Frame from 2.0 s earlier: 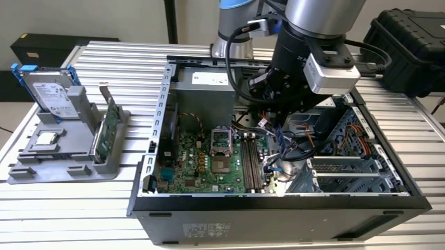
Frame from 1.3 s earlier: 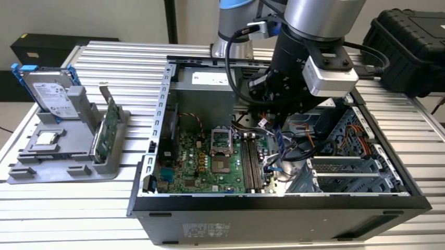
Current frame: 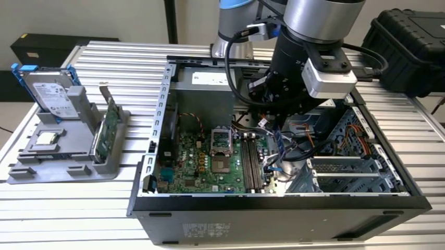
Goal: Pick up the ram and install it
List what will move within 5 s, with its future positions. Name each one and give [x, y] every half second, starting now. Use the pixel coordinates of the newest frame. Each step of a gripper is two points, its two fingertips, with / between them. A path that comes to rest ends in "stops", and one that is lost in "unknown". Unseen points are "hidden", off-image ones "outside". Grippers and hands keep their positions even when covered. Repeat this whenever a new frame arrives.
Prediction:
blue RAM stick: [280, 142] [279, 143] [279, 143] [279, 144] [279, 144] [279, 144] [278, 146] [276, 148] [275, 150] [273, 153] [273, 156]
gripper: [274, 127]/[274, 127] [274, 127]/[274, 127] [274, 128]/[274, 128] [274, 128]/[274, 128] [274, 128]/[274, 128] [274, 128]/[274, 128] [273, 129]/[273, 129] [272, 132]/[272, 132] [271, 135]/[271, 135] [270, 138]/[270, 138] [269, 141]/[269, 141]

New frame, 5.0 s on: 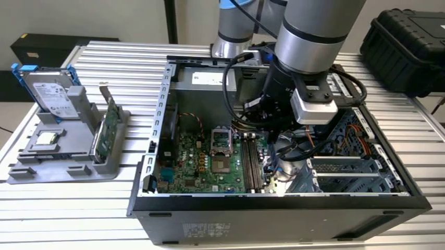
blue RAM stick: [273, 156] [272, 158] [271, 159] [270, 160] [270, 160] [269, 161] [267, 162] [266, 163] stops
gripper: [269, 141]/[269, 141] [268, 143]/[268, 143] [267, 145]/[267, 145] [267, 145]/[267, 145] [267, 146]/[267, 146] [266, 148]/[266, 148] [265, 149]/[265, 149] [263, 150]/[263, 150] stops

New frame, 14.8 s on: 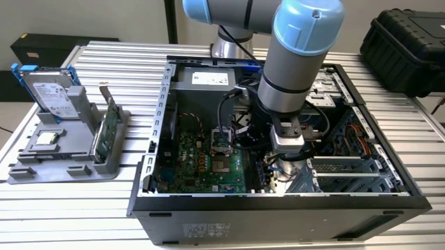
gripper: [257, 159]/[257, 159] [257, 160]/[257, 160] [257, 160]/[257, 160] [239, 157]/[277, 157] [239, 156]/[277, 156] [240, 152]/[279, 152] [241, 147]/[281, 148] [242, 144]/[282, 145] [245, 145]/[279, 145] [261, 148]/[261, 148] [261, 148]/[261, 148]

